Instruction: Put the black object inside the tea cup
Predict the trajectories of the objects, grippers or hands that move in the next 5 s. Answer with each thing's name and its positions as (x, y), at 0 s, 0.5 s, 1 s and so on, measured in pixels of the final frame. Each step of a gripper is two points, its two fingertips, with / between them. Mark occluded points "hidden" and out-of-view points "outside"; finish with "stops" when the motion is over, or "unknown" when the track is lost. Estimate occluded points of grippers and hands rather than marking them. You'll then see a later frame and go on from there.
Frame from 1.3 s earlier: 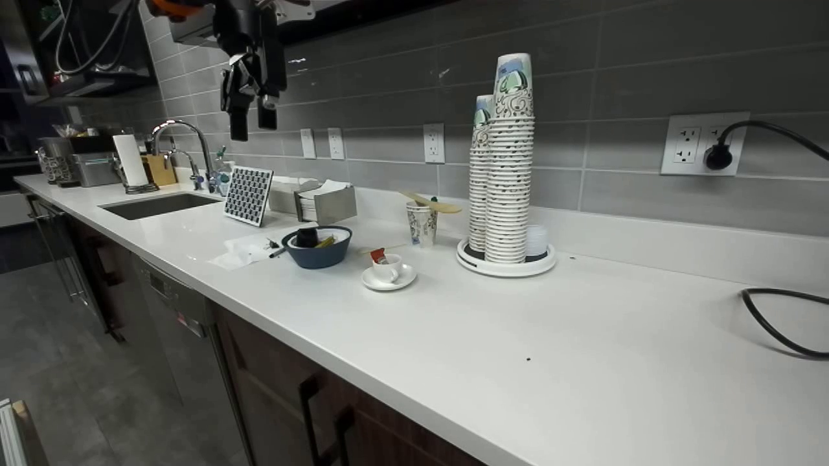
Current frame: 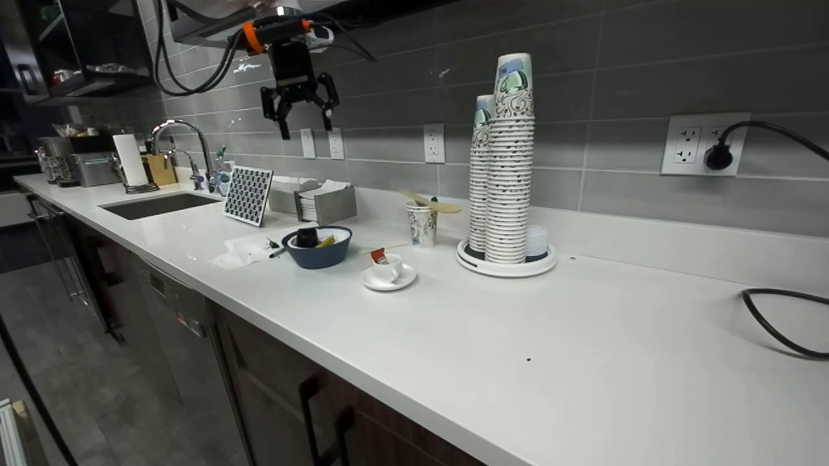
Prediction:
gripper: (329, 130)/(290, 139) (328, 137)/(289, 145) (294, 178)/(258, 184) (312, 180)/(279, 193) (315, 185)/(284, 197) (297, 196)/(267, 208) (285, 215)/(258, 224) (288, 227)/(266, 234) (282, 230)/(259, 235) (276, 242)/(265, 244) (274, 238)/(273, 238)

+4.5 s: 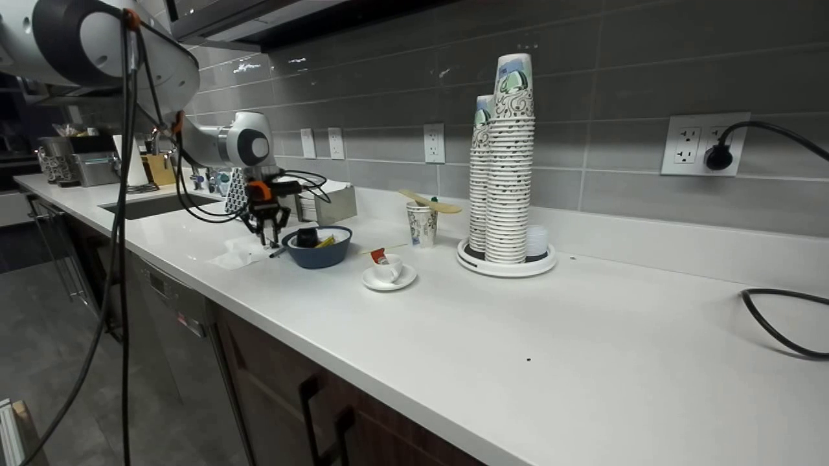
small black object: (273, 245) (272, 242) (280, 219) (278, 216) (276, 229) (289, 228) (336, 227) (363, 231) (375, 237) (384, 245) (386, 261)
gripper: (277, 241)/(264, 244) (274, 238)/(273, 238) (281, 214)/(280, 214) (280, 208)/(280, 208) (279, 222)/(278, 222) (293, 222)/(292, 222) (345, 223)/(345, 223) (370, 218)/(369, 218) (379, 230)/(379, 230) (387, 240)/(387, 240) (385, 242)/(381, 240)

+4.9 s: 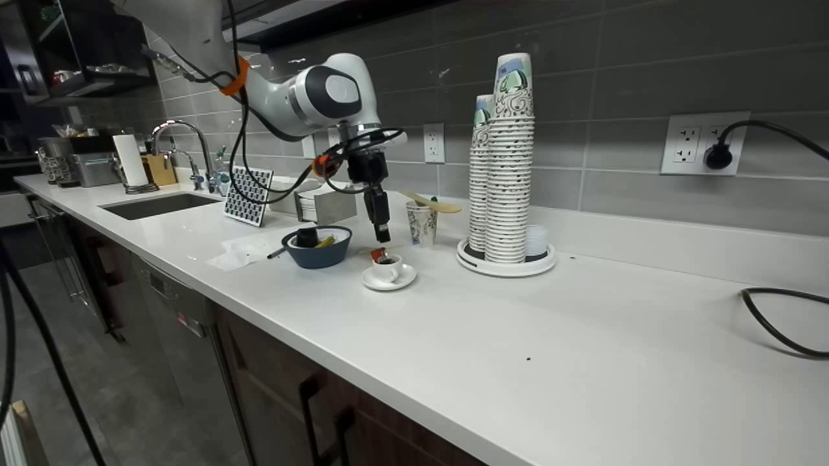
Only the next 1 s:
gripper: (386, 242)/(383, 240) (376, 240)/(369, 237) (337, 234)/(321, 230)

